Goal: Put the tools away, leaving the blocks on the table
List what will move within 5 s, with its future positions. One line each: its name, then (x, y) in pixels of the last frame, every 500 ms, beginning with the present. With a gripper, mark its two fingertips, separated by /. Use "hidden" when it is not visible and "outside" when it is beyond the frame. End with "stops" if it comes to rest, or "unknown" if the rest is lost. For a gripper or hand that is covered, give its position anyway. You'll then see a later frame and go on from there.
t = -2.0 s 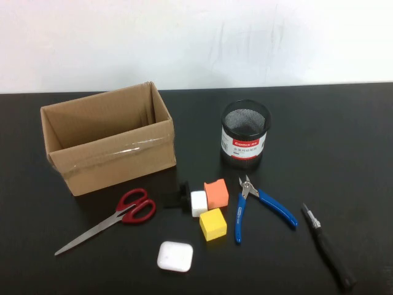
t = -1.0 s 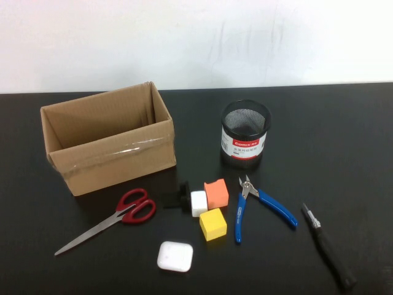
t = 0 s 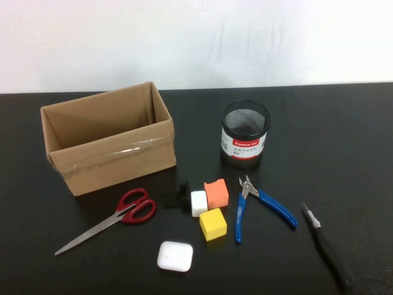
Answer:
black soldering iron: (330, 250) (330, 250) (330, 250) (330, 250) (330, 250) (330, 250) (330, 250) (329, 250) (334, 198) (319, 155) (298, 117)
robot's right gripper: outside outside outside outside outside (346, 228)/(355, 224) (310, 232)/(332, 224) (313, 243)/(327, 236) (327, 199)/(335, 195) (314, 123)/(323, 120) (292, 108)/(301, 104)

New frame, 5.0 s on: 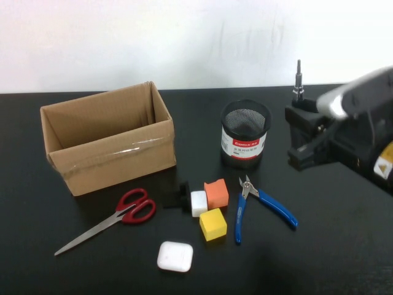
black soldering iron: (298, 117) (270, 87) (262, 87) (252, 97) (251, 103) (244, 105) (251, 113) (253, 118) stops
robot's right gripper: (292, 108)/(301, 104) (267, 75)/(275, 71) (259, 82)/(267, 80) (248, 87)/(256, 83) (249, 90)/(256, 86) (241, 91)/(249, 87) (244, 92)/(260, 86) (224, 81)/(237, 74) (243, 52)/(243, 52) (260, 51)/(261, 51) (287, 40)/(287, 40)

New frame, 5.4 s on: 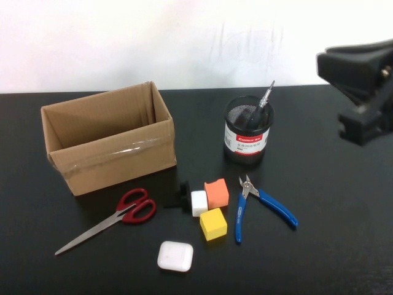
robot's right gripper: (325, 56)/(325, 55) (356, 170)/(356, 170) (353, 188)/(353, 188) outside outside outside outside (364, 123)/(364, 123) (332, 145)/(332, 145) (278, 157)/(283, 155) (248, 176)/(268, 170)

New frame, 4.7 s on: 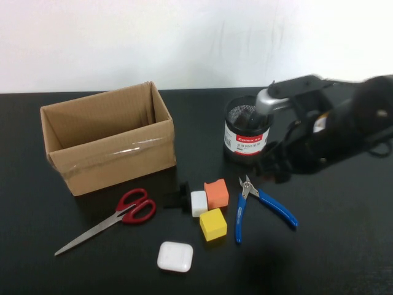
blue-handled cutting pliers: (260, 207) (260, 207) (260, 207) (262, 208) (265, 202) (248, 163) (214, 138) (175, 131) (137, 125) (118, 131) (117, 132)
robot's right gripper: (262, 169)/(281, 164) (240, 171)/(259, 165) (239, 179)/(257, 173) (242, 182)/(254, 177) (247, 180)/(250, 179) (235, 123)/(238, 121) (205, 88)/(208, 86) (131, 22)/(135, 20) (107, 71)/(111, 68) (104, 95)/(113, 89) (102, 83)/(112, 73)

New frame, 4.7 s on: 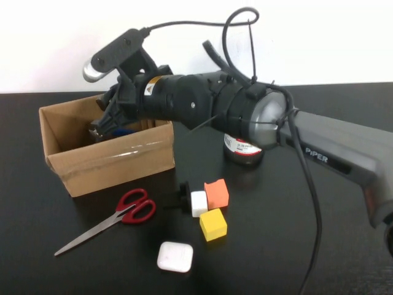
blue-handled cutting pliers: (115, 136) (117, 128) stops
robot's right gripper: (104, 99)/(114, 91) (119, 64)/(123, 60) (230, 14)/(230, 14) (381, 64)/(382, 63) (371, 83)/(372, 83) outside outside outside outside stops

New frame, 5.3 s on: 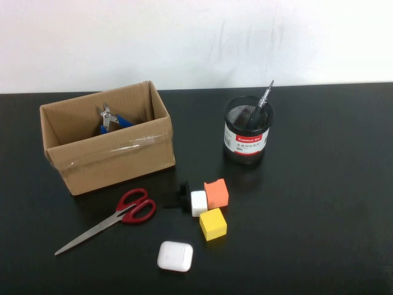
red-handled scissors: (116, 219) (116, 219) (116, 219) (116, 219) (116, 219) (116, 219) (116, 219) (116, 219) (117, 220) (113, 177) (109, 122)
robot's left gripper: outside outside outside outside (29, 206)/(29, 206) (89, 203)/(96, 210) (97, 212)/(110, 228) (102, 215)/(114, 230) (106, 223)/(111, 229) (104, 219)/(106, 222) (95, 148)/(97, 152)

